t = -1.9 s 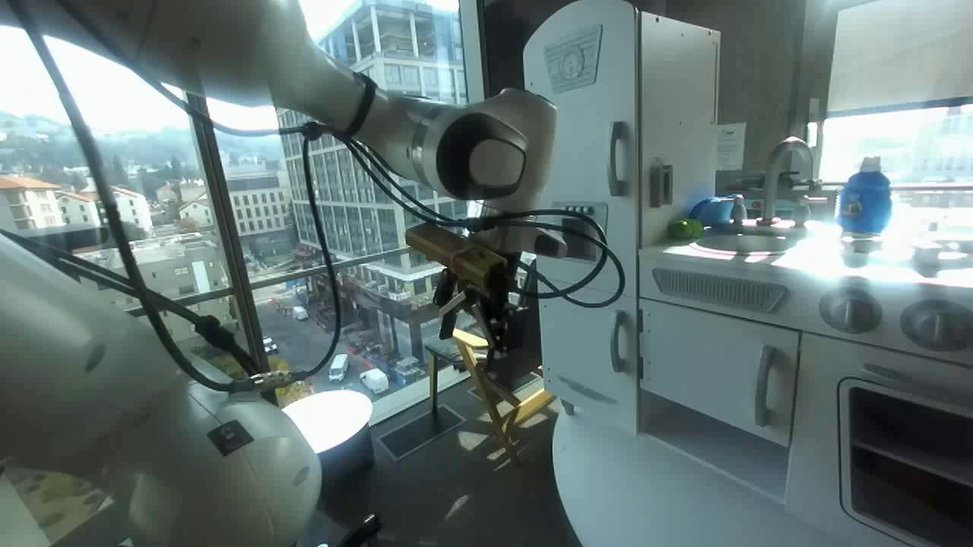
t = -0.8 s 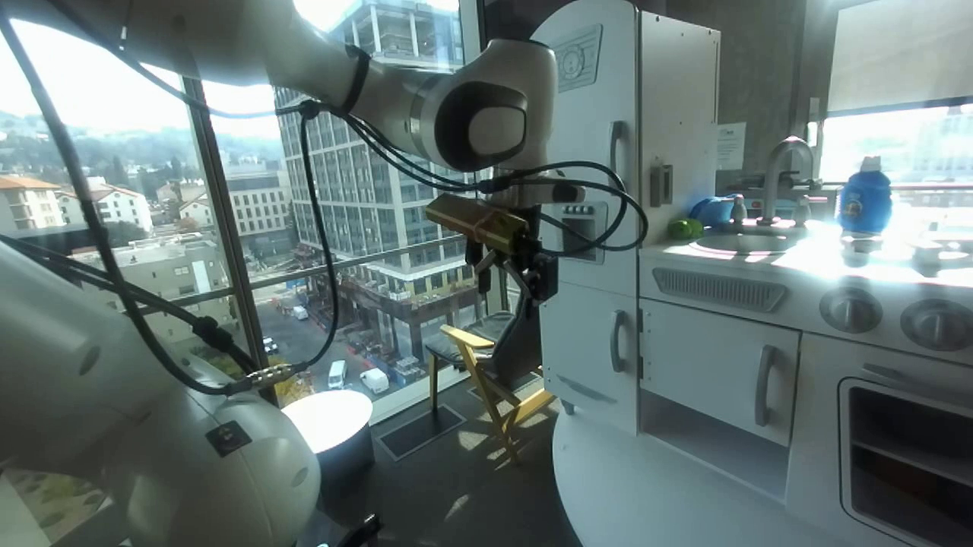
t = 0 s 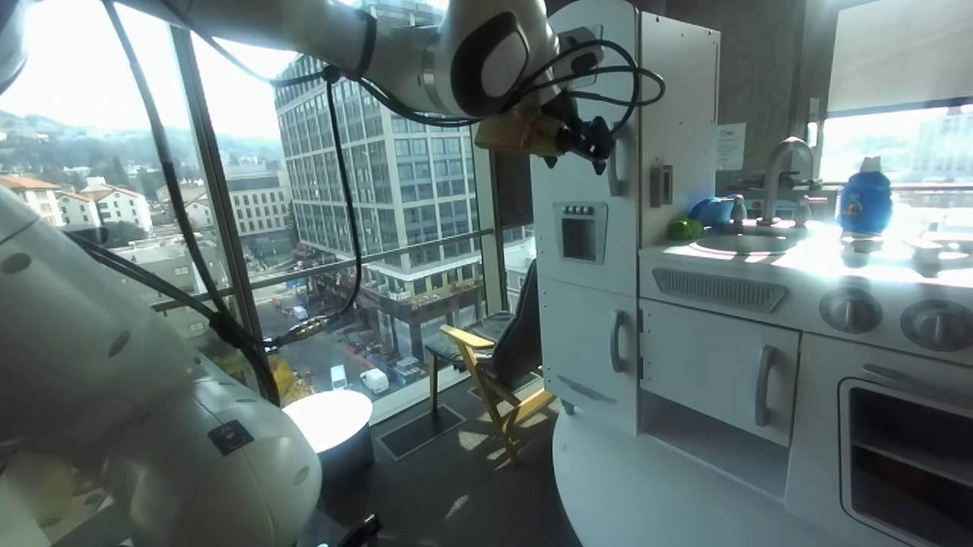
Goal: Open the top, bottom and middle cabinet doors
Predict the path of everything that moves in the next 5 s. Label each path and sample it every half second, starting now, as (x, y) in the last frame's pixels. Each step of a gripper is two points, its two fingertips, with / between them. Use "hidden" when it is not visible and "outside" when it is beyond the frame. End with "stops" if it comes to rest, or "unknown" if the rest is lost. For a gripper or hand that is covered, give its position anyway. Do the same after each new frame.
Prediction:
tall white door with rounded top: (584, 152) (584, 152) (584, 152) (571, 151) (540, 154) (507, 158) (487, 161) stops
gripper: (601, 172)/(555, 167) (643, 140)/(598, 138) (635, 142)/(591, 141) (614, 145)/(568, 142) (573, 177)/(525, 168) (520, 207)/(472, 201) (484, 220)/(433, 214) (507, 226)/(459, 217) (588, 275)/(543, 272) (632, 303)/(585, 302) (620, 306)/(572, 304)

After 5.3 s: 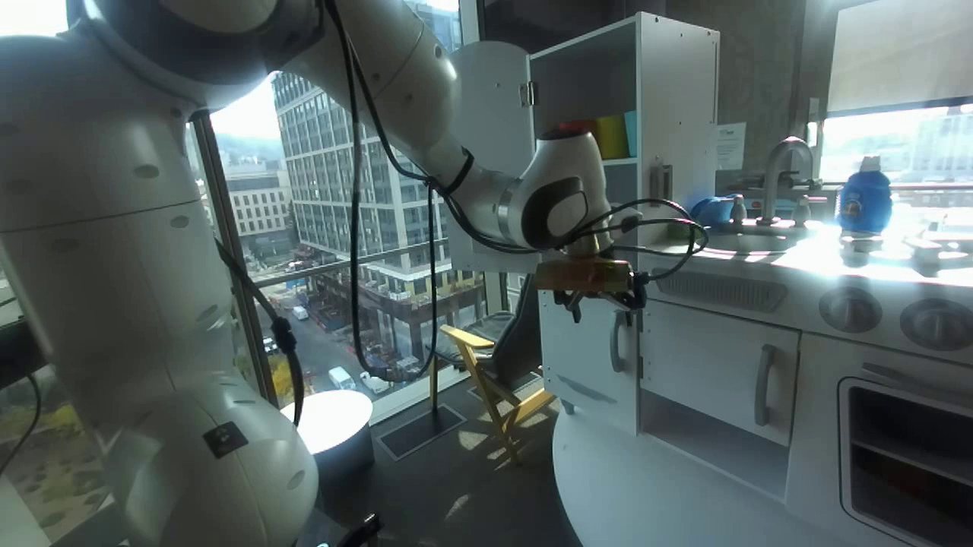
small white freezer door: (588, 354) (588, 354) (588, 354) (582, 357) (564, 365) (538, 364) (515, 361) (500, 353) (491, 342) (494, 333) (496, 330)
gripper: (628, 323)/(580, 321) (638, 350)/(591, 347) (623, 331)/(578, 331) (612, 337)/(566, 337) (573, 363)/(524, 355) (595, 339)/(546, 334) (609, 332)/(563, 333) (587, 331)/(546, 331) (639, 351)/(594, 342) (697, 361)/(652, 343) (750, 373)/(704, 353)

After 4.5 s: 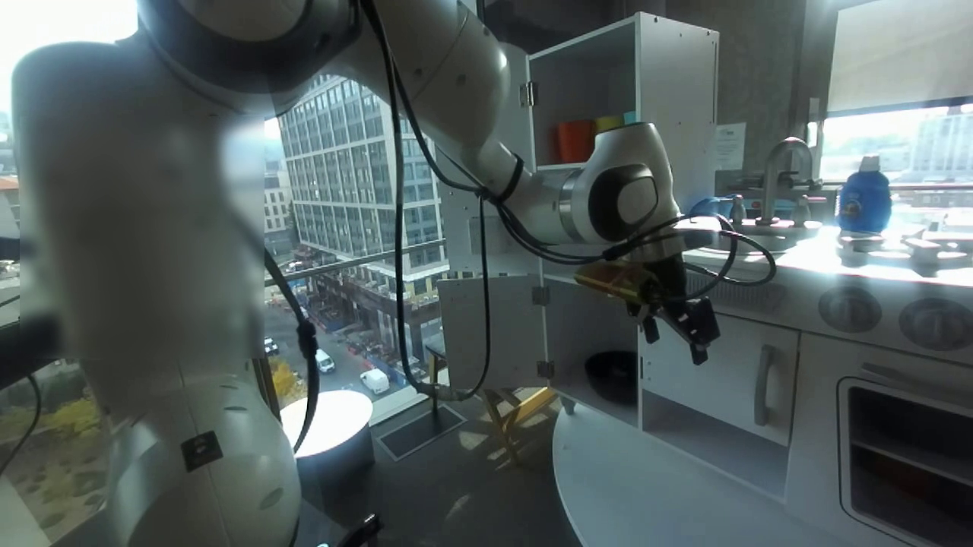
gripper: (700, 362)/(655, 343) (752, 373)/(707, 354) (768, 382)/(716, 363) (783, 401)/(727, 381) (826, 469)/(754, 441) (782, 471)/(714, 445) (792, 445)/(724, 418) (817, 431)/(744, 403) (827, 433)/(749, 408) (819, 427)/(741, 405) (814, 427)/(737, 405)

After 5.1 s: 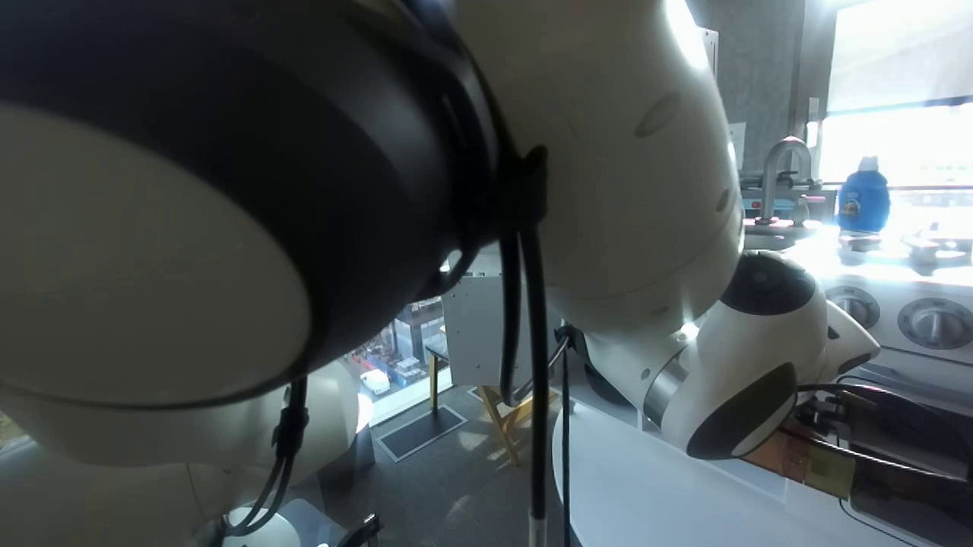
wide white cabinet door: hidden hidden hidden (716, 369) (716, 369) (716, 369) (715, 371) (701, 382) (686, 388) stops
gripper: (814, 430)/(736, 407) (806, 423)/(730, 402) (785, 404)/(713, 392) (766, 372)/(702, 365) (757, 384)/(717, 382) (739, 400)/(724, 400) (728, 403)/(711, 403) (708, 430)/(654, 423) (678, 456)/(617, 438) (704, 533)/(637, 499) outside

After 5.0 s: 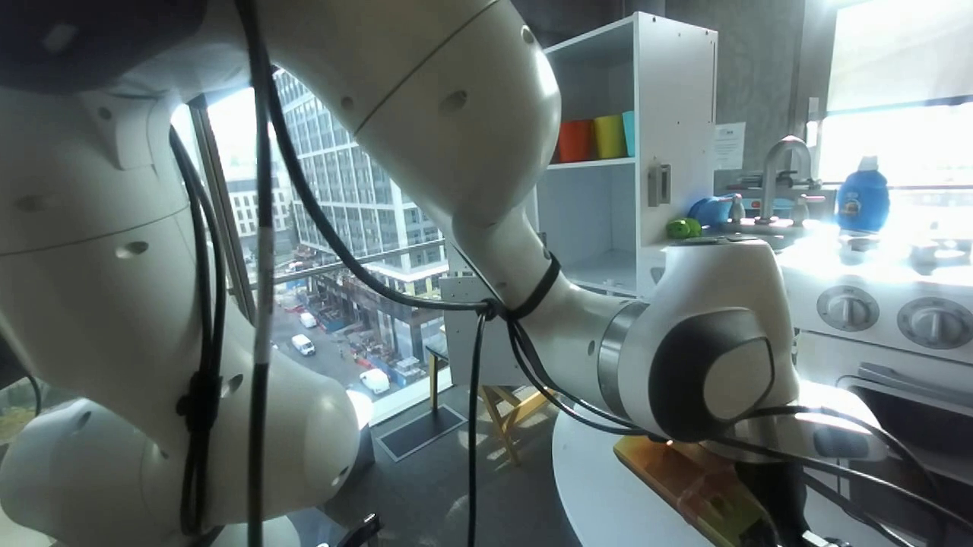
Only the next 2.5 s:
wide white cabinet door: (680, 391) (680, 391) (674, 391) (664, 392) (622, 383) (593, 372)
gripper: outside (852, 517)/(767, 459) (815, 387)/(746, 354) (776, 382)/(708, 363) (701, 364)/(641, 356) (661, 338)/(603, 334)

